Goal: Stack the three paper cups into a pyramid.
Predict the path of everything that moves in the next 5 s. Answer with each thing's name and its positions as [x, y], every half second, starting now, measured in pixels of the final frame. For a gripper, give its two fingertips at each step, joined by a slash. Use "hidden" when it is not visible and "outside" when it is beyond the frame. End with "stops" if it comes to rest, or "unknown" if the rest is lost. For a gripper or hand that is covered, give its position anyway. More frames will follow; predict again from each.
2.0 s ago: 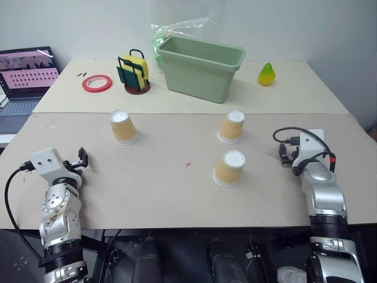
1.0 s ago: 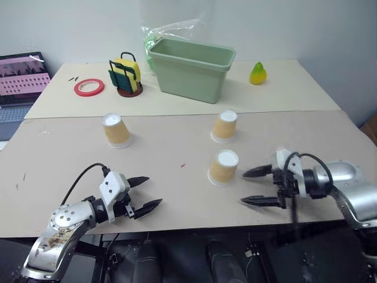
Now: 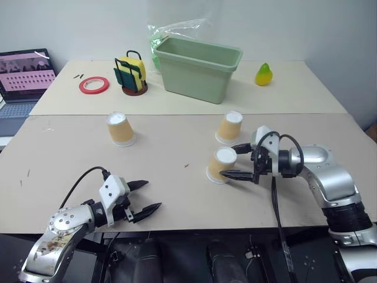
brown paper cup: [221, 166] [212, 154] [186, 146] [163, 156] [163, 158] [158, 158] stops
brown paper cup: [228, 127] [226, 127] [222, 126] [224, 127] [231, 127] [225, 127] [219, 125] [220, 125] [216, 129] [200, 149] [185, 161]
brown paper cup: [121, 129] [118, 130] [114, 131] [115, 130] [122, 129] [116, 130] stops
left gripper: [149, 182]/[162, 203] [149, 182]/[162, 204] [148, 183]/[161, 205] [147, 184]/[160, 205] [143, 183]/[157, 204] [144, 178]/[157, 199] [144, 176]/[158, 197] [142, 178]/[157, 198] stops
right gripper: [219, 173]/[230, 149] [211, 158]/[220, 142] [184, 150]/[191, 133] [179, 164]/[183, 145] [223, 176]/[228, 155] [226, 148]/[240, 134] [219, 129]/[239, 119] [208, 124]/[227, 116] [205, 125]/[220, 118] [187, 151]/[199, 136] [173, 167]/[183, 147]

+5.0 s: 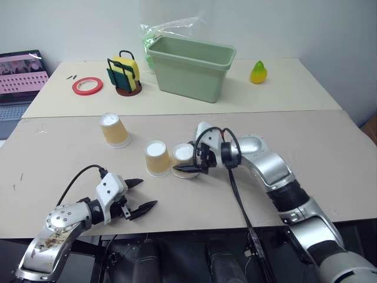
brown paper cup: [115, 130] [115, 130] [113, 131] [118, 129] [126, 125] [133, 122] [136, 122] [132, 107] [132, 91] [150, 107] [169, 123]
left gripper: [144, 180]/[158, 200] [141, 181]/[155, 201] [103, 177]/[125, 191] [94, 155]/[118, 166] [108, 134]/[131, 146] [123, 114]/[144, 126] [127, 114]/[148, 124] [124, 99]/[144, 106] [125, 82]/[145, 92] [147, 99]/[162, 112] [170, 116]/[180, 131]
right gripper: [173, 167]/[183, 147] [170, 166]/[179, 142] [195, 131]/[208, 110] [192, 134]/[206, 112] [190, 143]/[205, 121] [188, 152]/[204, 130] [190, 154]/[206, 132] [194, 155]/[211, 134] [201, 157]/[218, 138] [203, 157]/[222, 139] [206, 157]/[226, 140]

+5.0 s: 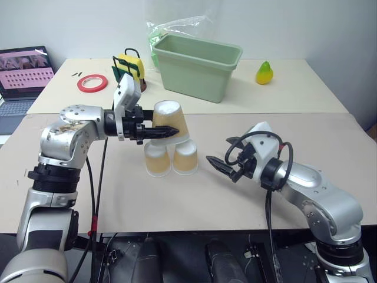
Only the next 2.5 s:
brown paper cup: [169, 123] [168, 129] [166, 134] stops
left gripper: [170, 116]/[180, 131] [170, 117]/[180, 136] [170, 116]/[182, 140] [175, 101]/[183, 126] [173, 77]/[185, 101] [65, 85]/[94, 84]
right gripper: [206, 157]/[226, 140] [206, 157]/[226, 140] [206, 157]/[226, 140] [206, 157]/[226, 140] [206, 156]/[226, 140] [228, 144]/[248, 131]

